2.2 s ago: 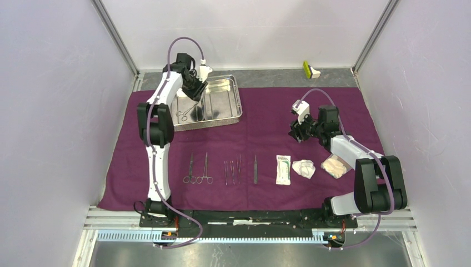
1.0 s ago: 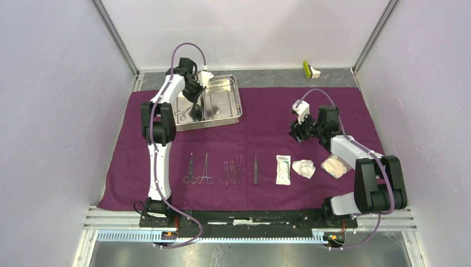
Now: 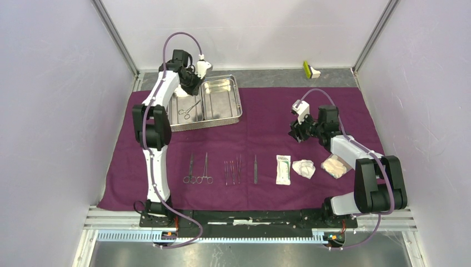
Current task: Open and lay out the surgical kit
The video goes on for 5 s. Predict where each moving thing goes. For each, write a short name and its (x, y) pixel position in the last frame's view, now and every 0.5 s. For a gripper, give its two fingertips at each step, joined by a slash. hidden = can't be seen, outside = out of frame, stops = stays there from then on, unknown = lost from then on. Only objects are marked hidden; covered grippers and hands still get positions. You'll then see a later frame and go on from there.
robot's left gripper: (198, 94)/(198, 94) (194, 96)/(199, 101) (194, 100)/(198, 106) (197, 102)/(198, 104) (198, 101)/(198, 101) (196, 99)/(196, 99) (195, 95)/(195, 95) (203, 96)/(203, 96) (202, 96)/(203, 97) (196, 94)/(201, 102) (177, 95)/(184, 102)

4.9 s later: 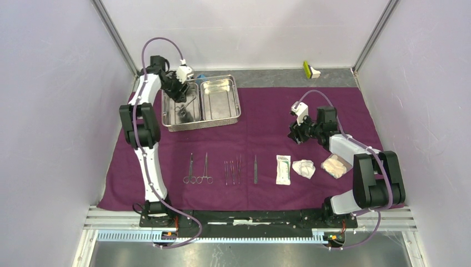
robot's left gripper: (180, 94)/(187, 101) (176, 105)/(183, 112) (177, 108)/(182, 113) (177, 110)/(178, 111) (179, 106)/(183, 110) (186, 104)/(191, 109) (195, 104)/(197, 106) (197, 105)/(197, 105) (196, 105)/(196, 105) (192, 100)/(192, 100) (192, 95)/(192, 95)

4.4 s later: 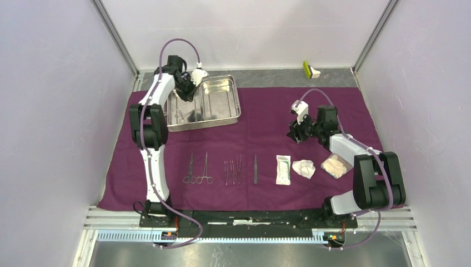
silver ring-handled forceps: (179, 111) (178, 108) (178, 104) (179, 120) (187, 142) (188, 148) stops
robot's left gripper: (193, 100)/(193, 100) (192, 96)/(192, 96) (190, 88)/(190, 88) (187, 104)/(187, 104) (183, 123)/(183, 123) (183, 130)/(194, 135) (184, 143)/(195, 146) (186, 143)/(194, 146) (187, 143)/(191, 144) (188, 143)/(189, 144) (194, 142)/(195, 142)

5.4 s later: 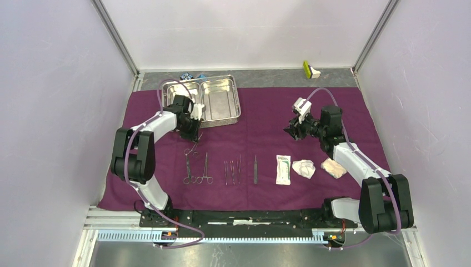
silver ring-handled forceps: (194, 147) (193, 148) (193, 148) (192, 148) (198, 146) (194, 144) (174, 156) (169, 163) (171, 170) stops
robot's left gripper: (198, 142)/(198, 142) (197, 138)/(202, 140) (198, 138)/(200, 139) (199, 138)/(199, 138) (205, 137)/(205, 137) (202, 132)/(202, 132) (180, 142)/(180, 142) (176, 151)/(176, 151) (177, 162)/(177, 162) stops

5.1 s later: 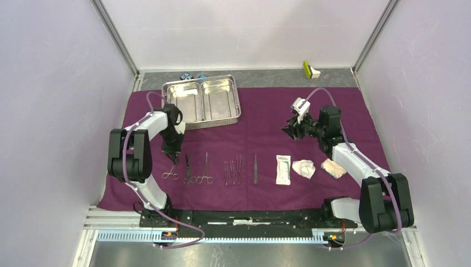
robot's left gripper: (176, 162)/(176, 162) (175, 162)/(176, 162) (175, 162)/(175, 162) (174, 162)/(175, 162) (174, 161)/(175, 161) (174, 159)/(175, 160) (173, 158)/(176, 158) (181, 156)/(185, 157) (185, 158)/(189, 159) stops

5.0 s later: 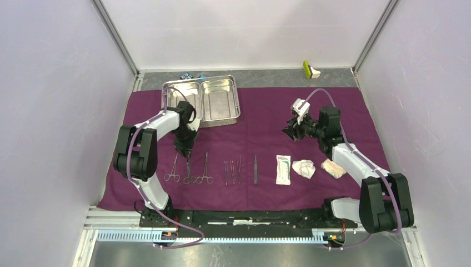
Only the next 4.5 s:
robot's left gripper: (186, 155)/(190, 156) (187, 154)/(190, 155) (188, 155)/(189, 155) (189, 154)/(190, 154) (188, 154)/(191, 154) (183, 145)/(190, 147) (166, 123)/(184, 126) (158, 112)/(180, 115) (150, 109)/(174, 110) (153, 107)/(176, 108)
robot's right gripper: (282, 129)/(287, 122) (282, 129)/(287, 122) (282, 129)/(287, 122) (282, 129)/(287, 122) (282, 129)/(287, 122) (282, 129)/(287, 122) (283, 124)/(293, 112) (293, 113)/(310, 99) (304, 115)/(325, 103) (304, 115)/(326, 103)

